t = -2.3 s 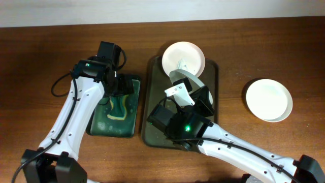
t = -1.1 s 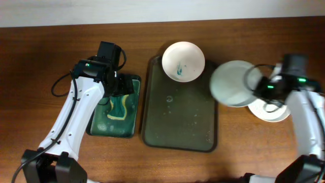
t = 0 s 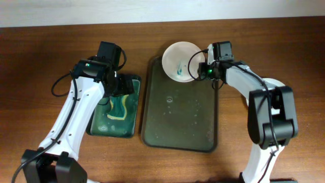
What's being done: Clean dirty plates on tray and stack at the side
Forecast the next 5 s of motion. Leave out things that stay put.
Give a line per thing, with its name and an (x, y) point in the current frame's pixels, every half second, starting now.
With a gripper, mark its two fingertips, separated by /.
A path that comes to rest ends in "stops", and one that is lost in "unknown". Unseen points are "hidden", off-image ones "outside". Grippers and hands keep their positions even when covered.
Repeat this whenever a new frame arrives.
pinkish white plate: (183, 62) (183, 76) (183, 91) (183, 102) (184, 102) (184, 102) (184, 102) (184, 102) (184, 102) (181, 102) (180, 102)
green and yellow sponge: (118, 107) (118, 107) (118, 107) (118, 107) (118, 108) (120, 109) (123, 112) (139, 97) (171, 98) (172, 106) (174, 108)
robot's left gripper: (103, 94)/(128, 88) (103, 94)/(128, 88) (103, 94)/(128, 88) (103, 91)/(129, 85) (115, 100)/(126, 98) (114, 103)/(124, 101) (127, 106)/(127, 106) (127, 88)/(127, 88) (180, 95)/(180, 95) (176, 102)/(176, 102) (174, 94)/(174, 94)
robot's right gripper: (198, 71)/(208, 71) (210, 101)/(211, 101) (203, 91)/(212, 91) (204, 106)/(204, 106) (203, 103)/(210, 104) (206, 100)/(215, 100) (206, 100)/(215, 100) (203, 99)/(207, 99) (203, 101)/(203, 101) (201, 102)/(201, 102) (201, 101)/(201, 101)

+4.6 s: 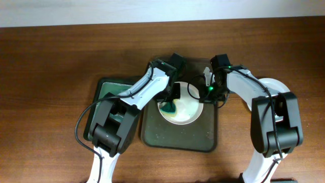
pinkish white plate: (180, 103) (180, 102) (179, 101) (179, 100) (179, 101) (179, 101) (180, 101) (184, 100) (188, 97) (190, 94) (189, 92)
green and yellow sponge: (168, 106) (176, 109) (177, 109) (167, 103) (180, 110) (143, 102) (113, 96) (116, 105) (117, 108) stops
robot's left gripper: (168, 100)/(168, 100) (184, 96)/(184, 96) (176, 105)/(176, 105) (168, 96)/(168, 96) (183, 105)/(183, 105) (159, 95)/(159, 95) (111, 89)/(111, 89) (108, 98)/(127, 92) (102, 94)/(128, 87) stops
robot's right gripper: (201, 101)/(201, 101) (201, 101)/(201, 101) (200, 101)/(200, 101) (200, 101)/(200, 101) (200, 101)/(200, 101) (200, 102)/(200, 102) (200, 102)/(200, 102) (200, 100)/(200, 100) (216, 95)/(216, 95) (205, 90)/(205, 90) (202, 89)/(202, 89)

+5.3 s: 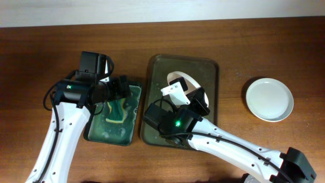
pinkish white plate: (188, 91) (214, 90) (244, 89) (274, 88) (271, 98) stops
robot's left gripper: (103, 94)/(128, 87) (103, 94)/(128, 87) (103, 94)/(128, 87) (103, 94)/(128, 87) (103, 94)/(128, 87) (103, 94)/(128, 87) (103, 94)/(128, 87) (103, 94)/(128, 87) (89, 86)/(117, 78) (76, 115)/(102, 110) (80, 119)/(105, 113)
robot's right gripper: (202, 89)/(202, 89) (202, 89)/(202, 89) (215, 89)/(215, 89) (291, 100)/(291, 100) (266, 79)/(275, 89) (191, 89)/(212, 84) (232, 105)/(261, 103) (224, 111)/(250, 109) stops

